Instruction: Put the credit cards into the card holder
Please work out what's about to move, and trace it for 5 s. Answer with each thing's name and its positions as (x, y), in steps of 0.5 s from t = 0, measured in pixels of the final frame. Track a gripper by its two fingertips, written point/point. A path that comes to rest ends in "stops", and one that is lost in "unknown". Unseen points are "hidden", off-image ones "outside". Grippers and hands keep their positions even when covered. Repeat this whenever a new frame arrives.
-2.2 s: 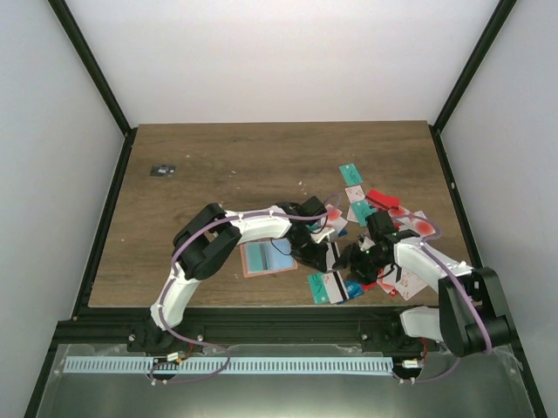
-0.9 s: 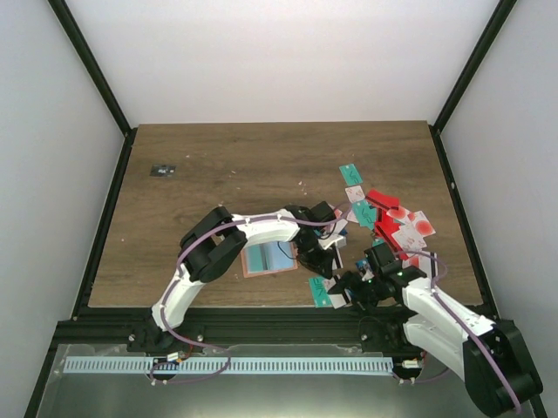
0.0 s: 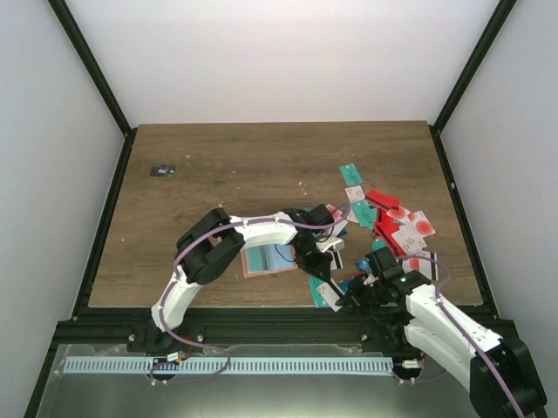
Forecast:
white card with black stripe: (331, 295) (330, 276) (326, 231) (324, 183) (322, 150) (320, 154) (317, 163) (285, 206) (259, 254) (257, 263) (259, 262)
blue VIP card: (347, 285) (345, 260) (341, 222) (343, 177) (342, 150) (332, 191) (320, 216) (306, 231) stops
robot's left gripper: (326, 280)/(328, 281) (332, 264)/(334, 265) (298, 197)/(306, 197) (291, 159)/(299, 153) (305, 148)/(309, 142) (311, 142)/(311, 142) (310, 155)/(310, 155) (277, 202)/(277, 202) (252, 251)/(253, 251) (254, 258)/(254, 258) (257, 252)/(258, 252)
robot's right gripper: (337, 302)/(339, 306) (333, 278)/(334, 278) (328, 237)/(329, 237) (330, 170)/(330, 171) (323, 162)/(322, 162) (320, 162)/(320, 162) (333, 180)/(335, 203) (317, 209)/(329, 225) (290, 236)/(304, 244) (285, 236)/(295, 241) (286, 243)/(294, 247)

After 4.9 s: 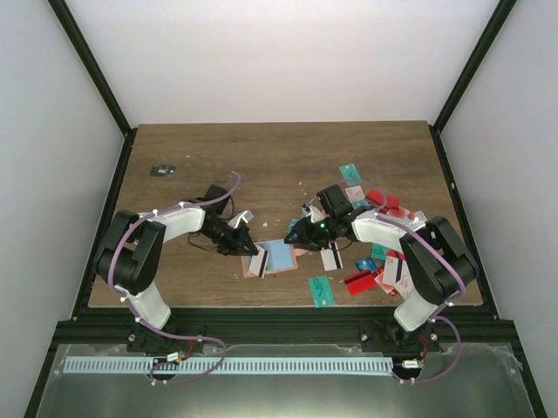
white card with black stripe: (259, 262) (261, 260) (265, 254) (269, 255) (272, 255) (269, 253) (267, 253) (266, 252) (265, 252) (270, 252) (275, 253)
robot's left gripper: (257, 253)/(257, 253) (259, 251)/(259, 251) (262, 247)/(263, 246) (267, 247)/(267, 247) (268, 247)/(269, 247) (265, 245)/(266, 245) (262, 249)/(262, 249) (260, 248)/(261, 247) (260, 244)/(261, 243) (267, 245)/(268, 245) (272, 246)/(272, 246)
robot's right gripper: (285, 241)/(294, 245) (288, 251)/(296, 253) (290, 253)/(295, 255) (290, 254)/(295, 255) (291, 254)/(295, 256) (291, 255)/(295, 256) stops

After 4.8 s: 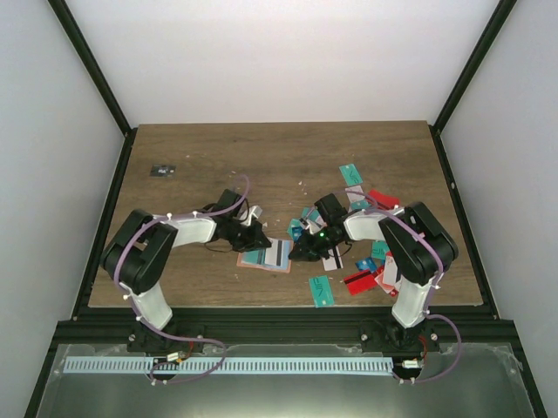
robot's left gripper: (270, 245)/(270, 245) (273, 247)/(274, 246) (275, 246)/(276, 246) (266, 251)/(274, 250) (253, 248)/(266, 246) (241, 248)/(252, 247) (244, 253)/(251, 253) (250, 250)/(256, 250) (259, 252)/(261, 252) (262, 259)/(262, 259) (263, 259)/(263, 259)
robot's right gripper: (289, 258)/(292, 260) (288, 258)/(291, 259) (288, 257)/(291, 259) (287, 257)/(290, 258) (285, 246)/(289, 248) (287, 246)/(293, 248) (289, 237)/(297, 242) (285, 238)/(293, 243) (283, 245)/(290, 251) (278, 247)/(285, 253) (273, 248)/(281, 254)

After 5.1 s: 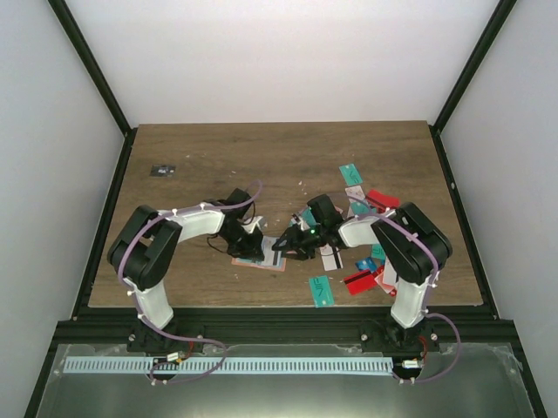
white card with black stripe: (271, 253) (274, 256) (256, 258) stops
teal card: (321, 292) (321, 292) (321, 292) (321, 292) (321, 292) (321, 292) (321, 294) (323, 296) (322, 297) (320, 292) (317, 279)
robot's left gripper: (263, 259)/(263, 259) (270, 261)/(271, 261) (240, 246)/(241, 246) (236, 248)/(237, 248) (283, 257)/(284, 257) (318, 268)/(319, 268) (320, 277)/(321, 277) (323, 280)/(324, 280) (323, 280)/(324, 281) (323, 280)/(324, 280) (318, 259)/(320, 260)
robot's right gripper: (272, 248)/(280, 254) (270, 249)/(277, 255) (244, 247)/(254, 252) (250, 249)/(264, 253) (301, 283)/(324, 292) (315, 297)/(339, 311) (318, 300)/(341, 316) (317, 302)/(333, 315) (318, 305)/(328, 314) (321, 307)/(322, 308) (318, 290)/(319, 290)

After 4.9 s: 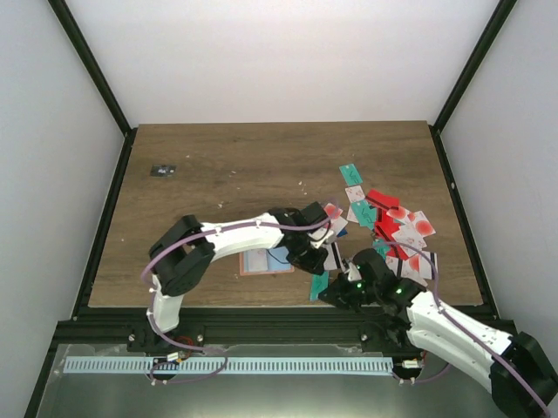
teal card: (319, 286) (309, 253) (301, 230) (294, 207) (286, 187) (282, 188) (281, 185) (279, 196) (272, 224) (259, 259) (259, 266)
robot's left gripper: (320, 272)/(321, 273) (280, 224)/(288, 225) (246, 205)/(265, 204) (254, 182)/(261, 181) (259, 182)/(262, 184) (270, 183)/(271, 184) (271, 181)/(273, 182) (275, 183)/(276, 184) (267, 224)/(268, 223) (257, 257)/(258, 257) (257, 262)/(258, 262)
robot's right gripper: (319, 296)/(320, 296) (310, 263)/(310, 263) (302, 228)/(303, 228) (292, 206)/(292, 206) (290, 205)/(290, 204) (287, 205)/(287, 205) (286, 202)/(286, 202) (284, 201)/(283, 199) (280, 216)/(287, 219) (277, 230)/(285, 234) (280, 241)/(288, 246)

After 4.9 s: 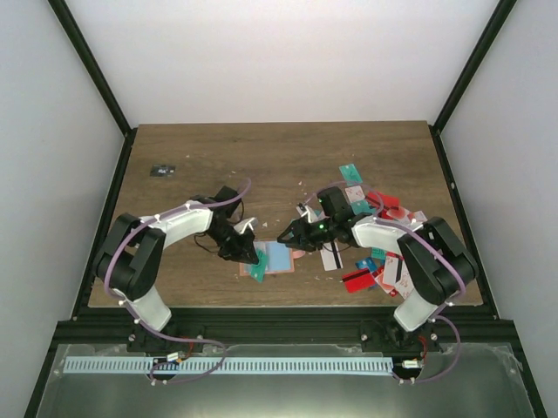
teal card: (258, 266) (261, 266) (262, 265) (266, 260) (268, 258) (268, 256) stops
robot's left gripper: (257, 263)/(257, 262) (259, 263)/(259, 263) (261, 261)/(261, 261) (265, 256)/(265, 256) (265, 254)/(266, 254) (264, 254)/(265, 254) (265, 252)/(265, 251) (267, 250)/(267, 250) (271, 252)/(271, 251) (271, 254)/(275, 251) (266, 255)/(277, 250)
robot's right gripper: (279, 239)/(287, 244) (283, 246)/(291, 250) (286, 251)/(293, 254) (286, 252)/(291, 254) stops

